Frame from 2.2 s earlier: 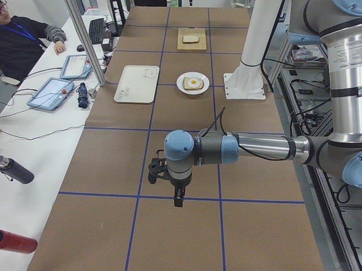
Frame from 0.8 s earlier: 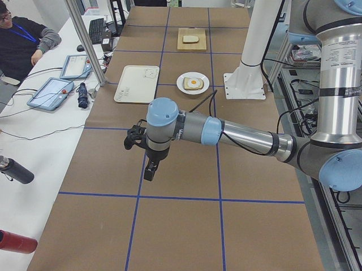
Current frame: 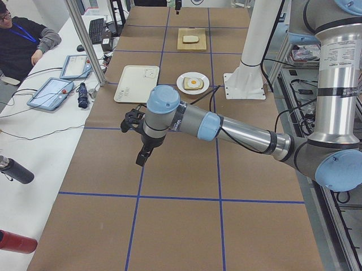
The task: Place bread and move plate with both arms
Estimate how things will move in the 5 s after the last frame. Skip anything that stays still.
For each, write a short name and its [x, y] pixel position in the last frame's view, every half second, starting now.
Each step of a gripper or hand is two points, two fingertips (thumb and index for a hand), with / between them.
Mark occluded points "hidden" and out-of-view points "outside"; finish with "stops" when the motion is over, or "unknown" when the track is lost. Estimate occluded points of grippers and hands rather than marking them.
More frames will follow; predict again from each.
hand on the right: [32, 59]/[33, 65] [23, 51]/[26, 58] [15, 44]/[19, 51] [17, 51]/[19, 59] [19, 51]/[21, 58] stops
hand on the left: outside outside [5, 41]/[11, 44] [12, 47]/[17, 51] [18, 45]/[23, 44] [22, 43]/[26, 38] stops
robot's left gripper: [142, 164]/[153, 147] [145, 163]/[156, 146] [148, 167]/[159, 149] [149, 168]/[160, 150] [150, 168]/[160, 151] [150, 168]/[160, 150] [150, 168]/[160, 150] [150, 168]/[160, 150] [150, 168]/[160, 150] [150, 169]/[160, 152] [151, 171]/[161, 153]
robot's right gripper: [177, 15]/[176, 11] [185, 28]/[184, 25] [188, 35]/[187, 32] [187, 36]/[186, 34] [185, 38]/[185, 36] [185, 37]/[185, 37] [186, 37]/[186, 37] [186, 32]/[186, 32] [186, 28]/[186, 28] [186, 25]/[186, 25] [180, 25]/[180, 25]

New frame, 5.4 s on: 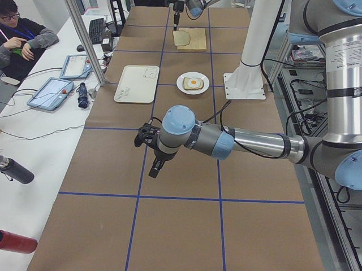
plain bread slice: [182, 38] [190, 55] [195, 69] [195, 78] [195, 80] stops
robot's left gripper: [153, 174]/[163, 155] [154, 175]/[164, 156] [155, 174]/[165, 155] [156, 174]/[165, 155] [156, 173]/[165, 155] [156, 173]/[165, 154] [153, 165]/[164, 147] [149, 150]/[161, 134] [155, 129]/[163, 113] [171, 115]/[175, 99] [182, 105]/[184, 90]
robot's right gripper: [176, 34]/[176, 34] [184, 49]/[184, 49] [191, 64]/[191, 64] [191, 71]/[191, 71] [190, 73]/[190, 73] [186, 70]/[186, 70] [168, 49]/[170, 49] [162, 32]/[162, 28] [172, 21]/[170, 15] [184, 9]/[183, 5] [189, 3]/outside

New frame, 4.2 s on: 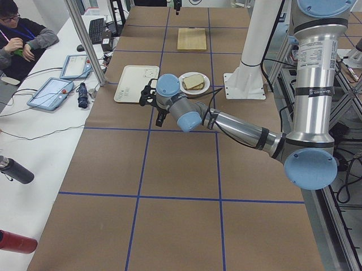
plain bread slice: [193, 81] [193, 81] [193, 81] [193, 81] [193, 81] [193, 80] [194, 79] [194, 79] [190, 74] [184, 68] [177, 62]
white round plate: [193, 83] [193, 83] [193, 83] [193, 83] [193, 83] [193, 82] [194, 82] [194, 81] [189, 76] [183, 71] [177, 65]
toast with fried egg: [193, 84] [193, 84] [193, 84] [193, 84] [193, 84] [193, 83] [194, 82] [194, 81] [189, 77] [183, 71] [177, 65]
robot's left gripper: [160, 123]/[167, 107] [176, 111]/[179, 96] [187, 101]/[188, 87] [196, 97]/[197, 84] [195, 96]/[196, 85] [195, 94]/[195, 87] [195, 92]/[195, 89] [195, 91]/[195, 90] [196, 89]/[196, 88] [195, 81]/[195, 80] [183, 74]/[183, 73]
robot's right gripper: [177, 16]/[175, 10] [186, 7]/[184, 2] [191, 2]/outside stops

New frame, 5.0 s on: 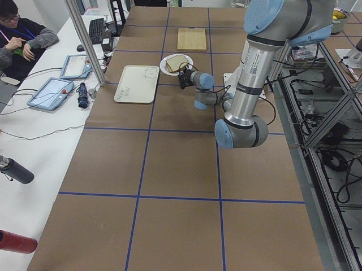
plain bread slice: [177, 62] [151, 67] [135, 73] [133, 77] [135, 79] stops
white round plate: [176, 64] [152, 68] [134, 75] [131, 79] [133, 82] stops
toast with fried egg: [177, 65] [151, 69] [134, 76] [131, 80] [133, 82] stops
hand on the left: [21, 43]/[25, 40] [21, 43]/[26, 41] [21, 43]/[26, 41] [21, 43]/[26, 40] [22, 42]/[27, 38] [20, 46]/[25, 46] [18, 51]/[24, 55] [18, 51]/[24, 55] [19, 51]/[24, 55] [25, 51]/[32, 53] [27, 51]/[34, 53]
robot's left gripper: [182, 74]/[182, 73] [161, 75]/[160, 75] [143, 81]/[143, 80] [143, 83]/[143, 82] [155, 84]/[149, 72] [166, 84]/[162, 71] [173, 88]/[174, 77] [168, 101]/[175, 93] [149, 131]/[161, 122] [140, 178]/[152, 163] [159, 206]/[168, 187]

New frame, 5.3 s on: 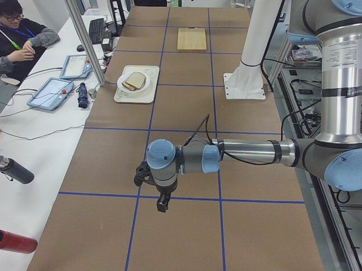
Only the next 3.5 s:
robot's left gripper: [165, 208]/[173, 187] [169, 205]/[175, 184] [167, 203]/[174, 182] [168, 203]/[174, 182] [170, 201]/[177, 181] stops

